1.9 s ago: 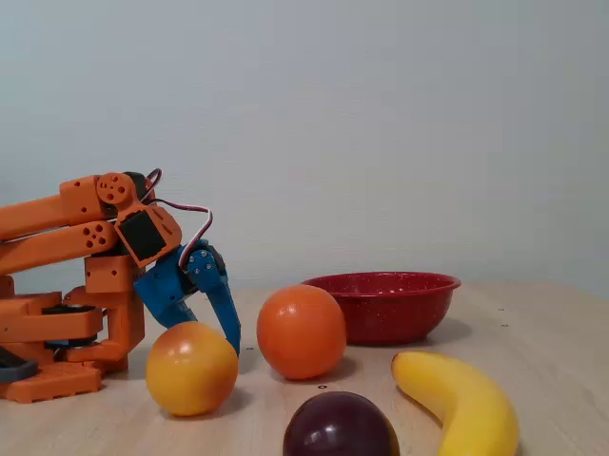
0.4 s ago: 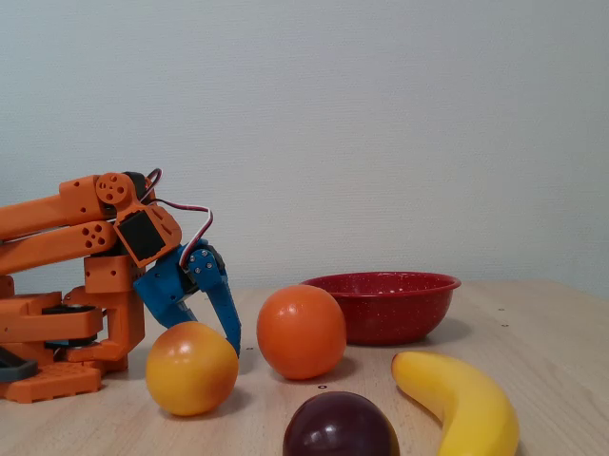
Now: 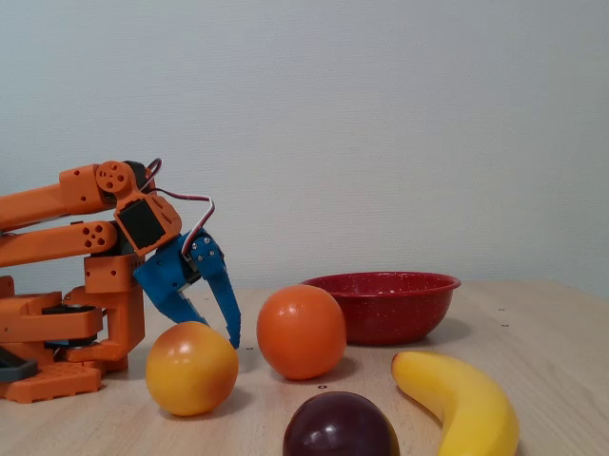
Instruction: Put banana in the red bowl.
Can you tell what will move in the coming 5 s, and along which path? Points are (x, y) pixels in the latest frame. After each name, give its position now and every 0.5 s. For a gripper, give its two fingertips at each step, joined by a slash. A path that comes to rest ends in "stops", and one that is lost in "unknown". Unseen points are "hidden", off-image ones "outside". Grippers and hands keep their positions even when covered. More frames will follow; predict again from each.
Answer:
gripper: (223, 362)/(223, 362) (225, 322)/(225, 322) (231, 280)/(231, 279) (259, 250)/(279, 242) (275, 251)/(355, 233) (316, 313)/(426, 300) (355, 365)/(469, 353) (386, 397)/(495, 380) (408, 427)/(513, 403) (425, 434)/(526, 405) (433, 436)/(531, 405)

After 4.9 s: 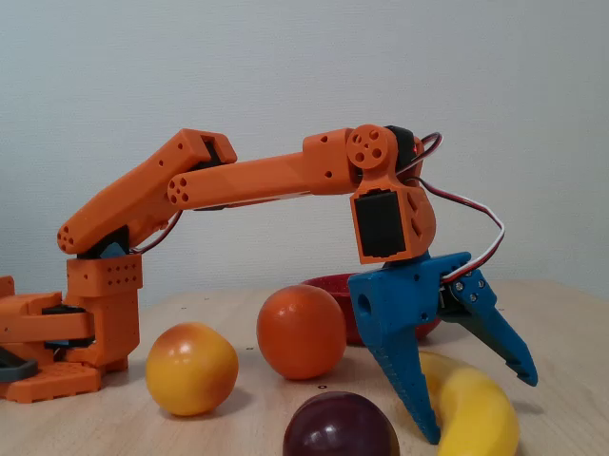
yellow banana: (466, 407) (466, 407) (466, 407) (466, 407) (462, 407) (458, 408) (459, 407) (453, 404) (434, 396) (426, 388) (440, 375)
dark purple plum: (342, 438) (342, 438) (342, 438) (342, 438) (342, 438) (342, 438) (342, 438) (342, 438) (326, 436) (316, 434) (316, 434)
gripper: (433, 436)/(531, 405) (419, 434)/(516, 407) (411, 433)/(509, 415) (397, 434)/(502, 428) (416, 443)/(485, 433) (417, 443)/(470, 434) (413, 443)/(463, 435) (411, 434)/(460, 426) (383, 413)/(433, 409) (387, 400)/(438, 395) (408, 384)/(460, 376)

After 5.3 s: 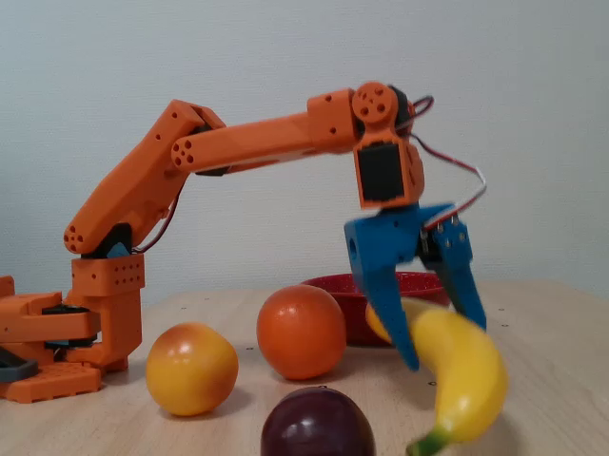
yellow banana: (453, 363) (426, 255) (331, 198) (324, 184) (335, 188) (344, 206) (353, 244) (362, 267) (368, 268) (372, 284) (369, 284)
gripper: (418, 374)/(469, 365) (403, 271)/(451, 253) (335, 227)/(379, 205) (317, 217)/(355, 194) (341, 203)/(366, 182) (332, 221)/(353, 207) (343, 260)/(364, 250) (341, 287)/(361, 279) (346, 287)/(363, 279) (351, 285)/(384, 270) (363, 275)/(384, 263)

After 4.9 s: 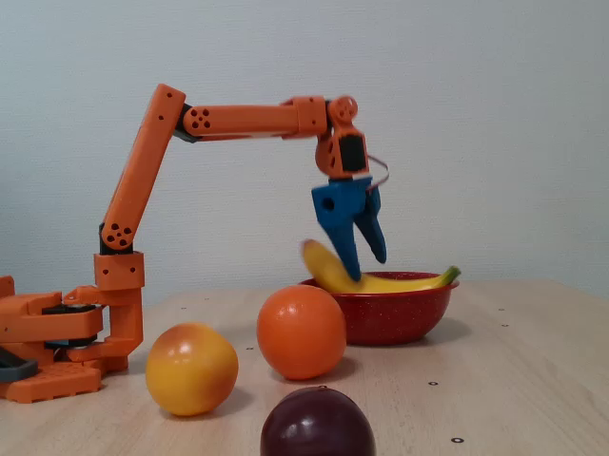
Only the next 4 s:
gripper: (354, 283)/(383, 270) (369, 272)/(369, 272) (375, 219)/(375, 219) (296, 204)/(296, 204) (244, 252)/(244, 252) (229, 326)/(229, 326) (226, 369)/(226, 369) stops

